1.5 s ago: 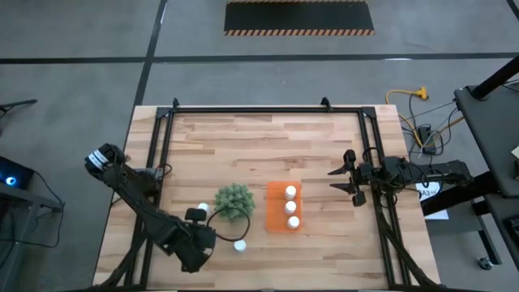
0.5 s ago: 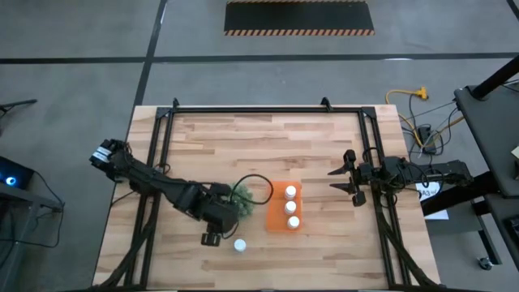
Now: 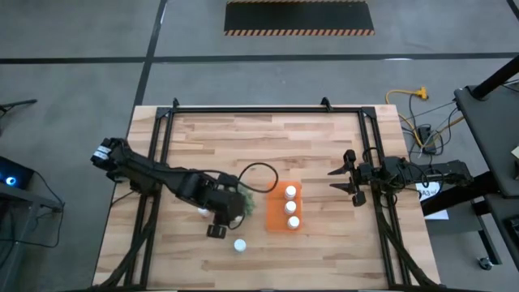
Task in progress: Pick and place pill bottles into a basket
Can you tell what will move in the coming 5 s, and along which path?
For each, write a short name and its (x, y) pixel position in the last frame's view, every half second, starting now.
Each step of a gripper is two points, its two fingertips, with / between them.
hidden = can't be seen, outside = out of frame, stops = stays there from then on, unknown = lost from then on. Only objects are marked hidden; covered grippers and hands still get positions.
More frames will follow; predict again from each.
robot's left gripper: (238, 208)/(236, 216) (245, 196)/(243, 205) (266, 192)/(263, 201) (276, 188)/(274, 196) (282, 186)/(279, 194) (280, 183)/(278, 191) (281, 187)/(279, 194) (280, 183)/(278, 191) (280, 181)/(279, 190) (281, 180)/(278, 192) (281, 183)/(279, 196)

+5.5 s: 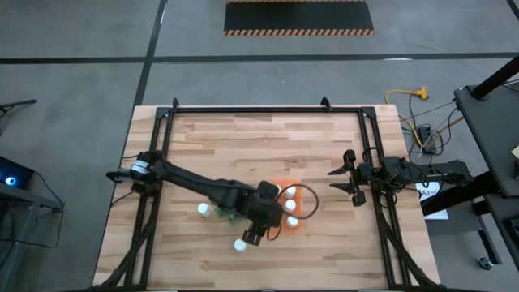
robot's left gripper: (275, 209)/(271, 224) (254, 225)/(249, 240) (239, 219)/(235, 234) (210, 205)/(210, 219) (207, 203)/(206, 217) (205, 202)/(205, 215) (207, 202)/(208, 215) (207, 202)/(208, 215) (207, 203)/(208, 215) (208, 204)/(208, 216) (208, 207)/(208, 214)

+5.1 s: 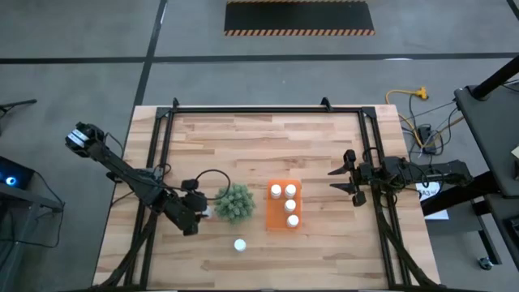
white pill bottle: (206, 213) (205, 211) (205, 207) (220, 202) (238, 200) (264, 205) (273, 203) hidden hidden hidden hidden
robot's left gripper: (210, 207)/(210, 215) (209, 206)/(209, 214) (207, 201)/(207, 209) (211, 195)/(211, 204) (239, 195)/(238, 205) (267, 201)/(265, 211) (279, 197)/(278, 206) (281, 200)/(279, 208) (280, 197)/(279, 205) stops

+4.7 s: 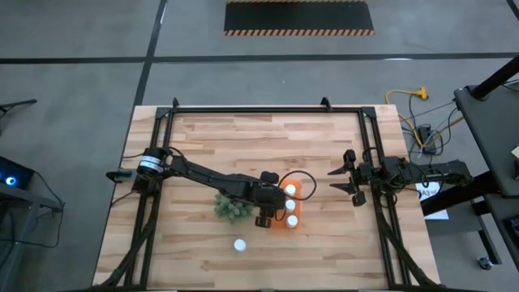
white pill bottle: (240, 245) (240, 245) (240, 245) hidden hidden hidden hidden hidden hidden (248, 247) (259, 242)
robot's left gripper: (281, 196)/(279, 206) (282, 196)/(281, 206) (279, 214)/(276, 226) (270, 236)/(265, 247) (264, 238)/(260, 249) (261, 237)/(256, 253) (253, 241)/(247, 257) (247, 237)/(242, 253) (246, 239)/(243, 251) (247, 241)/(244, 250) (261, 239)/(258, 248)

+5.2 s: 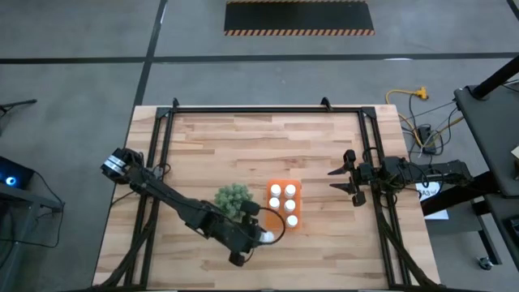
white pill bottle: (266, 238) (272, 226) (273, 224) (274, 221) (274, 219) hidden hidden hidden hidden (275, 218) (275, 218)
robot's left gripper: (266, 232)/(264, 241) (271, 219)/(270, 229) (272, 212)/(271, 221) (272, 209)/(271, 218) (277, 209)/(276, 217) (278, 211)/(277, 219) (277, 211)/(277, 219) (278, 212)/(278, 221) (280, 210)/(279, 222) (281, 210)/(280, 222) (286, 212)/(284, 225)

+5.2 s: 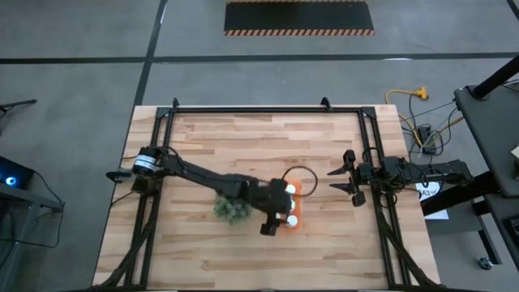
robot's left gripper: (292, 207)/(290, 220) (292, 195)/(289, 208) (274, 186)/(271, 199) (256, 174)/(254, 188) (244, 165)/(243, 178) (217, 159)/(216, 172) (209, 159)/(208, 172) (196, 157)/(194, 171) (192, 158)/(190, 172) (201, 165)/(200, 178) (205, 168)/(204, 181)

